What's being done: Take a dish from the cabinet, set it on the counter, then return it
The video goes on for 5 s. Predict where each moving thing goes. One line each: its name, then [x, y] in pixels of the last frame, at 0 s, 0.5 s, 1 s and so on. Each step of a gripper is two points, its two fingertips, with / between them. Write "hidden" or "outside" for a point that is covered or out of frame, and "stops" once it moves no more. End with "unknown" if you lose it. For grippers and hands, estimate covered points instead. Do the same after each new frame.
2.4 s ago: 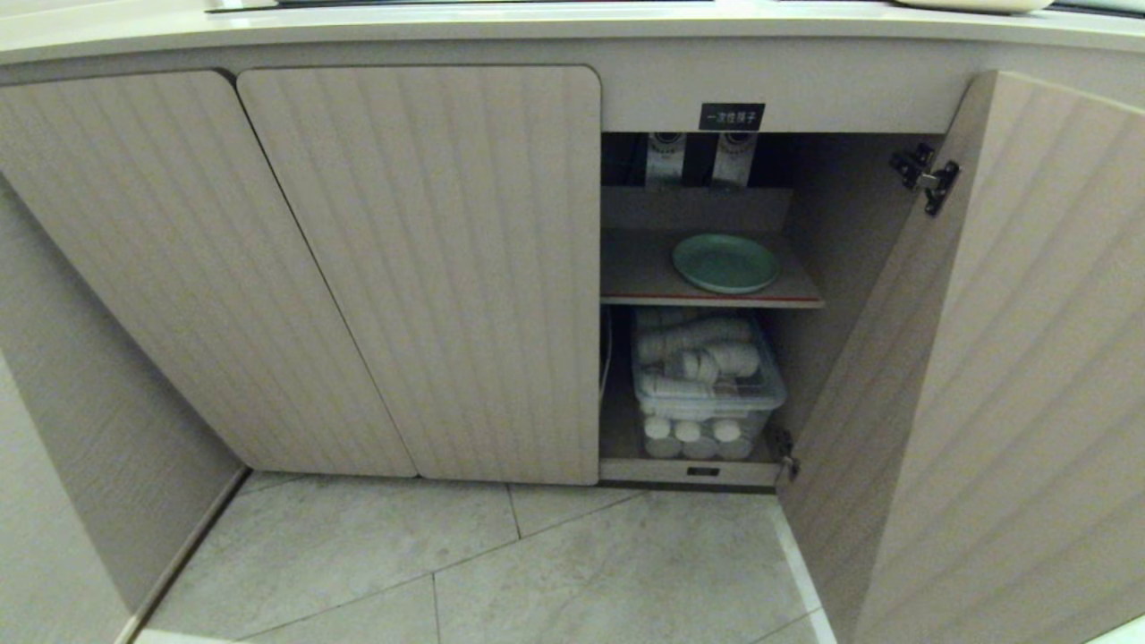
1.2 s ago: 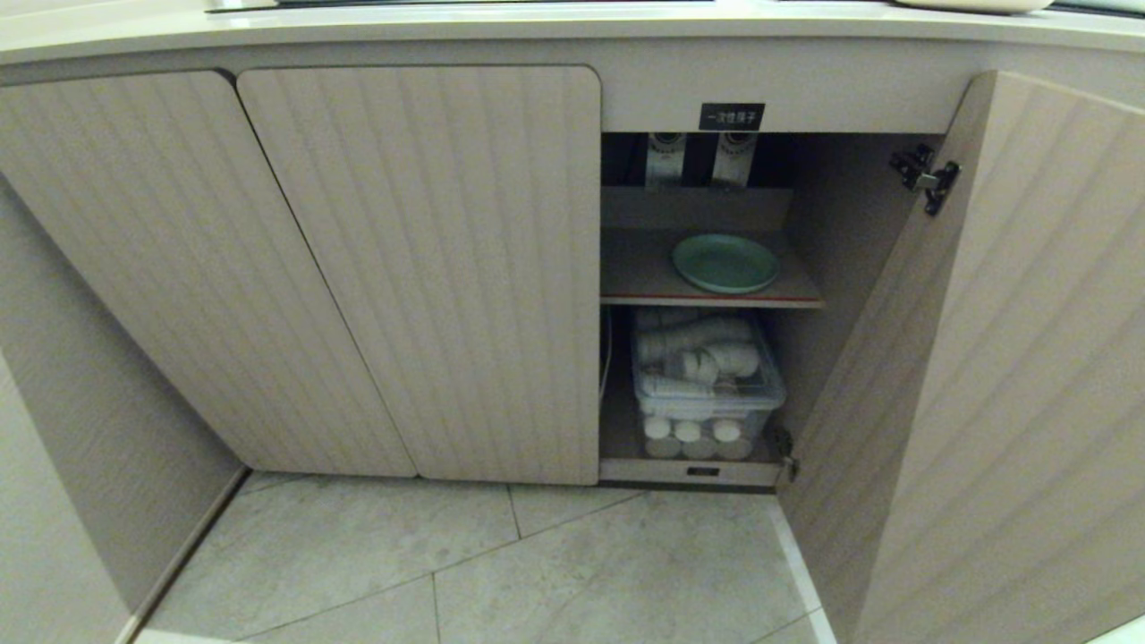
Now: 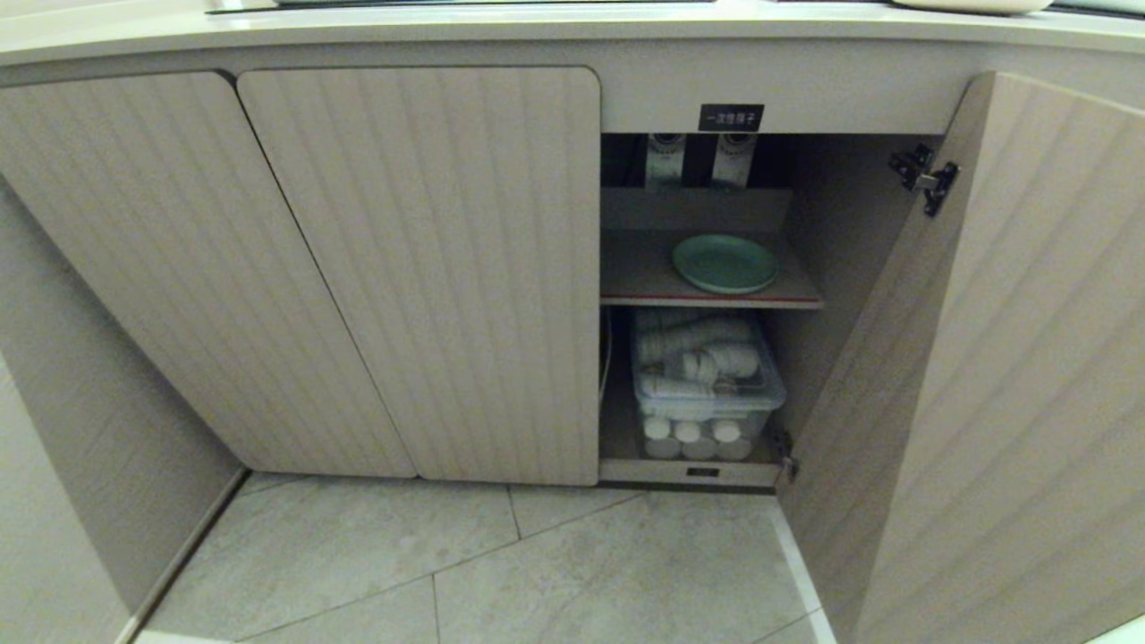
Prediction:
green plate: [725, 263] [745, 264] [766, 264] [776, 265] [784, 276] [806, 307] [833, 344] [855, 376] [868, 395] stops

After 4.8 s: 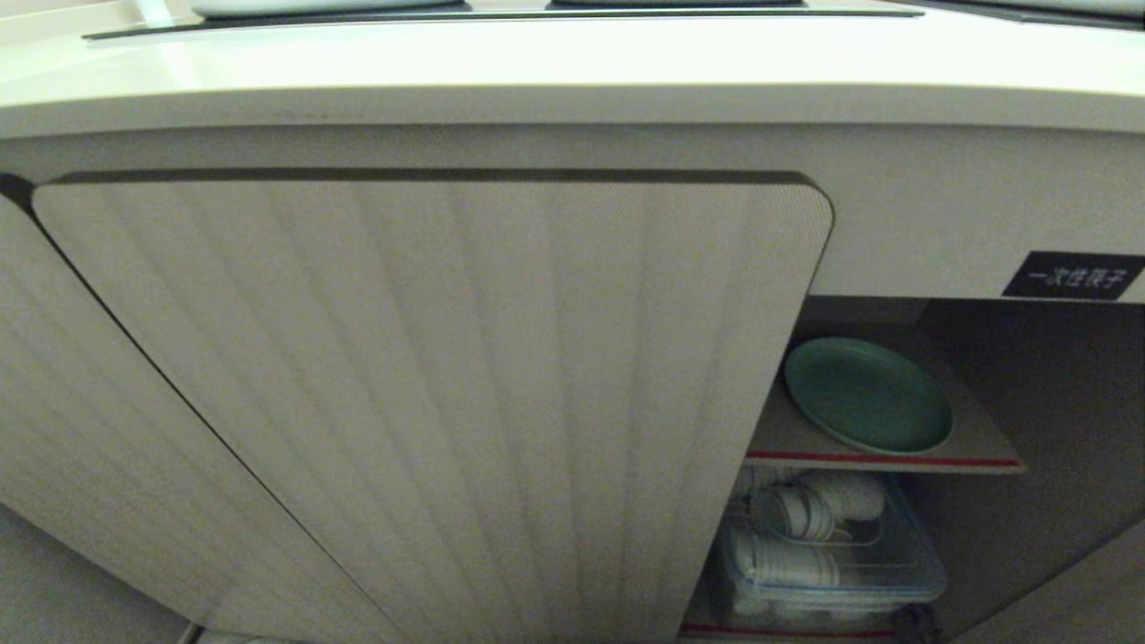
robot's right gripper: outside outside outside outside outside outside outside outside [1136, 608]/[1140, 607] [1077, 589]/[1081, 588] [1008, 513]/[1011, 512]

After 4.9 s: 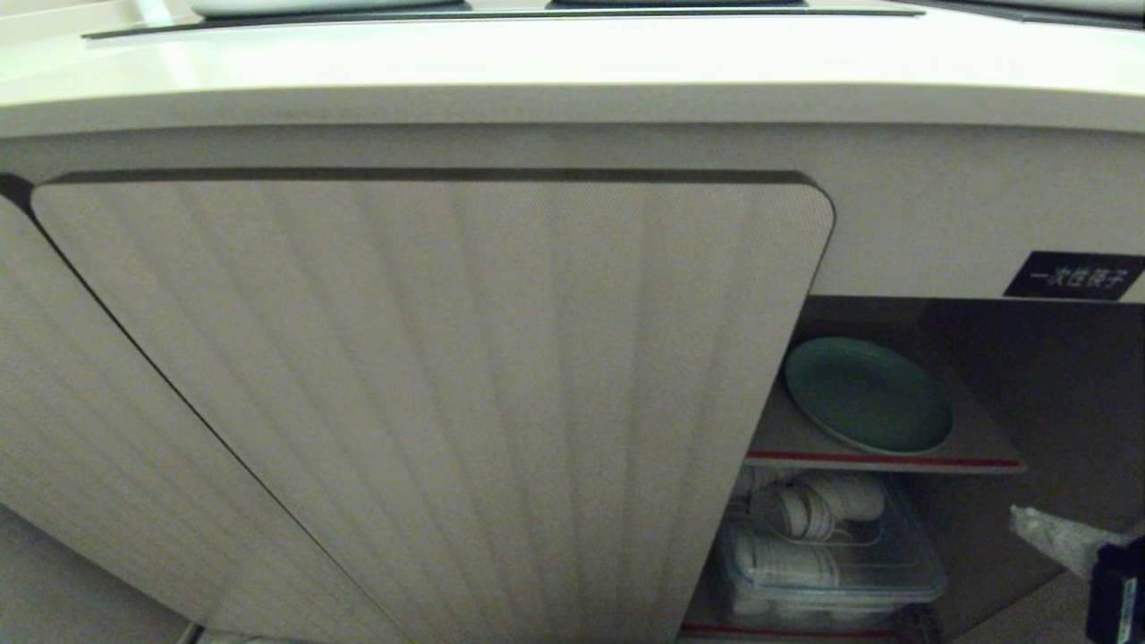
robot's right gripper: [1016, 523]/[1020, 522] [974, 493]/[978, 492] [942, 456]/[945, 456] [925, 445]/[928, 445] [927, 427]/[930, 426] [939, 421]/[943, 420] [952, 408]/[956, 408] [961, 400]/[965, 400] [965, 398]/[969, 398] [969, 415]/[973, 415] [956, 418]/[988, 420]

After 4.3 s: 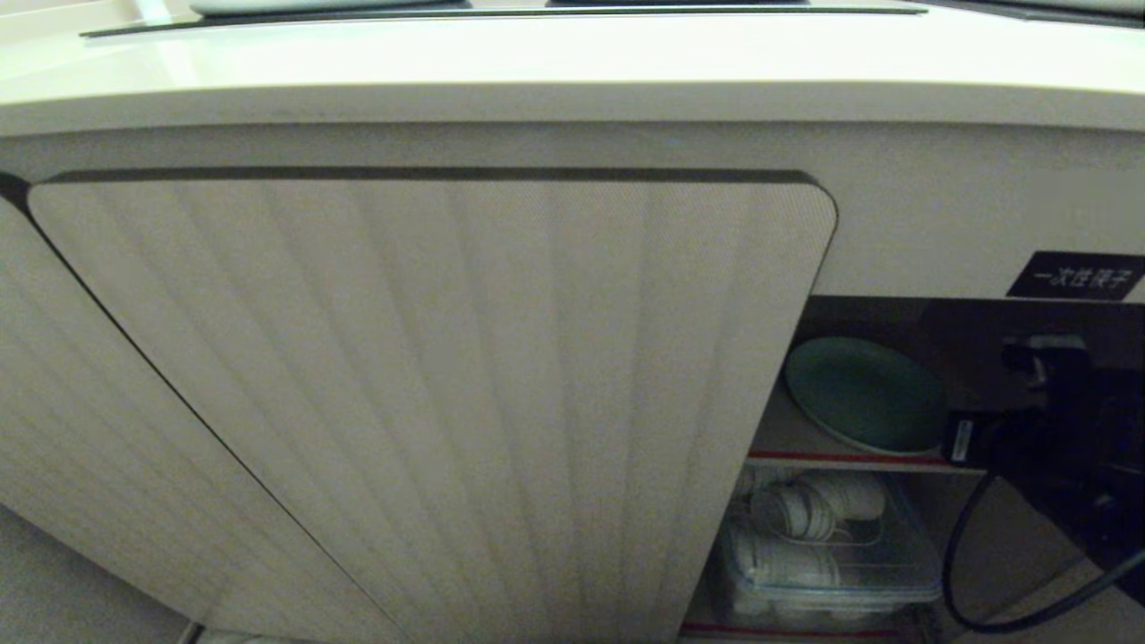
robot's right gripper: [966, 408]/[970, 408] [969, 419]/[975, 419] [939, 417]/[1006, 421] [929, 418]/[1021, 423] [925, 416]/[1026, 423] [916, 412]/[1018, 420] [911, 423]/[1013, 429] [907, 430]/[1009, 435] stops

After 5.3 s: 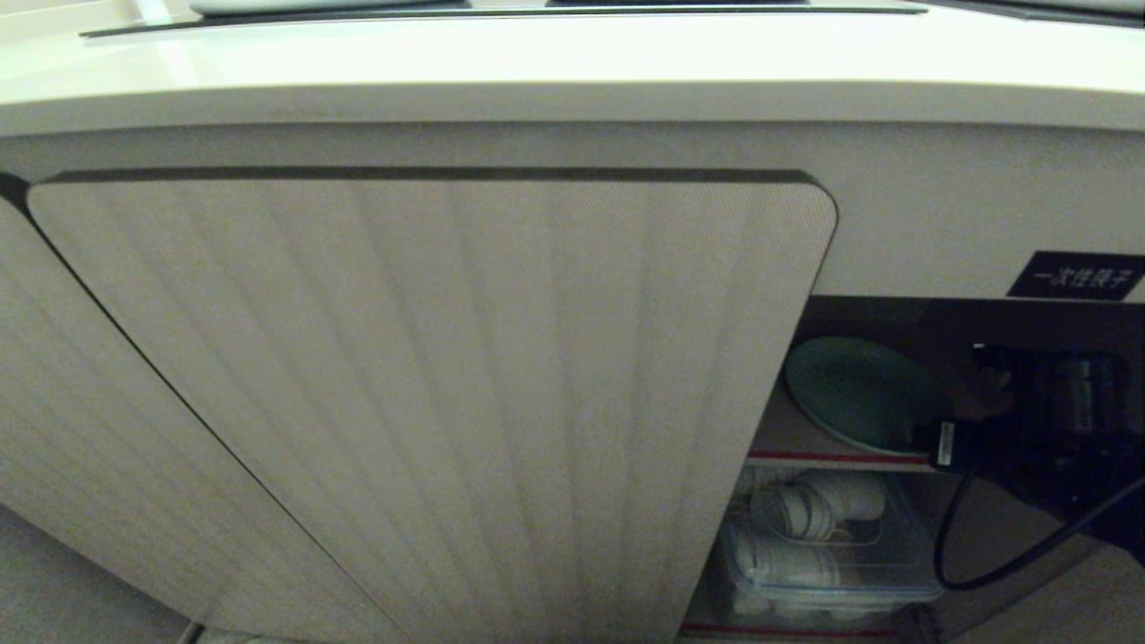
robot's right gripper: [907, 430]/[1008, 441] [904, 432]/[1004, 446] [896, 426]/[994, 441] [894, 430]/[992, 444] [894, 433]/[991, 446] [893, 434]/[991, 448] [893, 435]/[990, 450] stops

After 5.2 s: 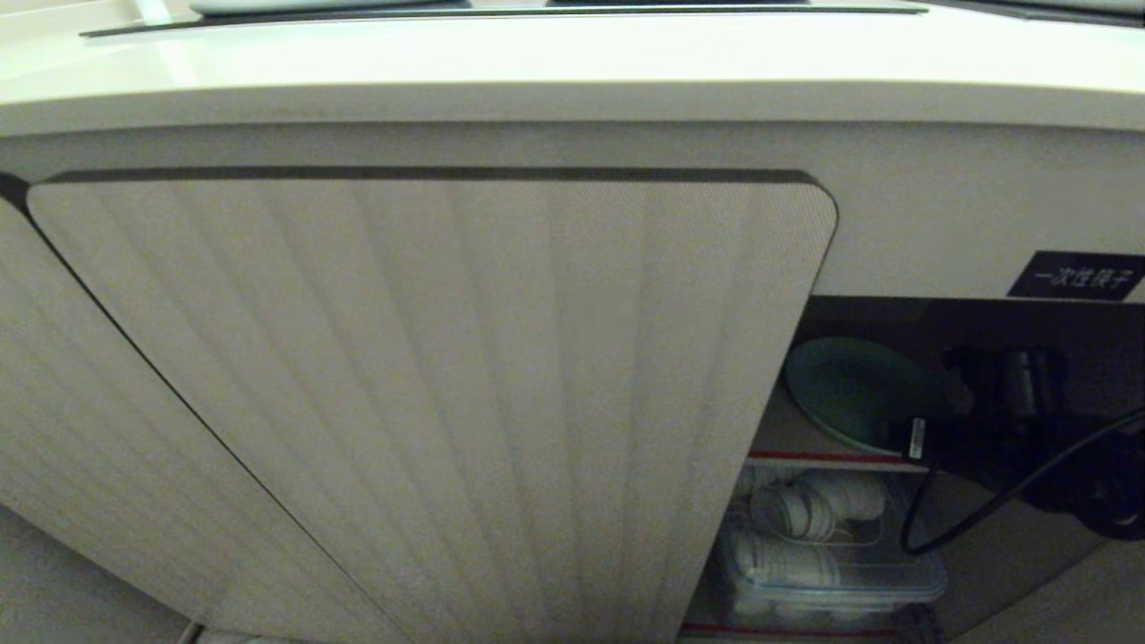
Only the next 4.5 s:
green plate: [868, 395] [868, 395] [868, 395] [867, 395] [859, 397] [845, 419] [849, 423] [854, 428] [860, 436] [871, 449]
robot's right gripper: [885, 434]/[981, 451] [884, 431]/[978, 447] [883, 431]/[978, 446] [888, 433]/[973, 447] [921, 435]/[937, 438] [927, 433]/[934, 434] [932, 435]/[939, 436] [941, 448]/[949, 449] [952, 452]/[959, 453] [968, 468]/[975, 469]

